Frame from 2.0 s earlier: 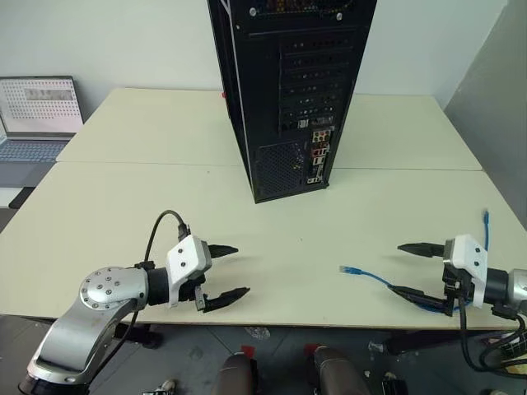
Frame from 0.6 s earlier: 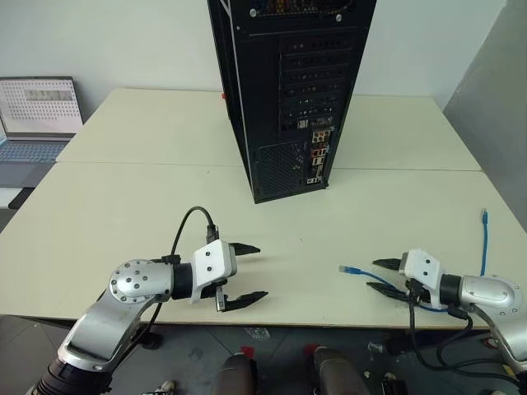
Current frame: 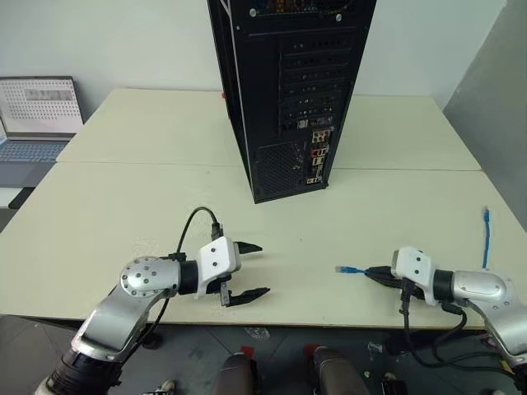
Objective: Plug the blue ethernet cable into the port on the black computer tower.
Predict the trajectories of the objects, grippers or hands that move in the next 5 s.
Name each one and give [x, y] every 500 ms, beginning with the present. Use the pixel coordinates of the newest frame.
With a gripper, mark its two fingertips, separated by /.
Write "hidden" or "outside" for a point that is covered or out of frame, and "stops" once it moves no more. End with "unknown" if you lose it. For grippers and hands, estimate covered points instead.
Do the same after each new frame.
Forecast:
blue ethernet cable: [436, 281] [392, 268] [386, 267] [386, 267] [383, 267] [381, 260] [380, 259] [376, 261] [376, 262] [381, 247] [385, 233]
left gripper: [263, 249]/[270, 289] [288, 234]/[295, 272] [290, 244]/[293, 266] [291, 253]/[292, 260] [291, 248]/[290, 257] [291, 234]/[288, 244] [290, 231]/[287, 241] [290, 230]/[287, 240] [285, 225]/[285, 249] [279, 198]/[289, 220] [272, 170]/[294, 192]
right gripper: [366, 270]/[365, 274] [319, 258]/[319, 262] [310, 255]/[310, 259] [310, 255]/[310, 259] [330, 239]/[326, 269] [306, 234]/[296, 255] [292, 233]/[287, 249] [291, 234]/[287, 239] [292, 233]/[289, 239] [308, 200]/[305, 205] [324, 167]/[321, 171]

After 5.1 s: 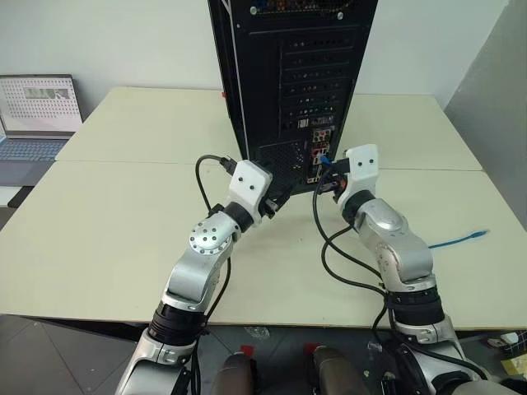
blue ethernet cable: [386, 230] [383, 230] [382, 230] [381, 229] [382, 228] [381, 228] [380, 229] [380, 229] [379, 228] [377, 227] [369, 224]
right gripper: [327, 160]/[324, 165] [323, 158]/[320, 163] [322, 158]/[319, 162] [322, 157]/[320, 161] [324, 154]/[322, 158] [323, 155]/[321, 159] [322, 158]/[319, 162] [322, 157]/[319, 161] [321, 155]/[319, 159] [318, 154]/[316, 158] [310, 152]/[308, 156]

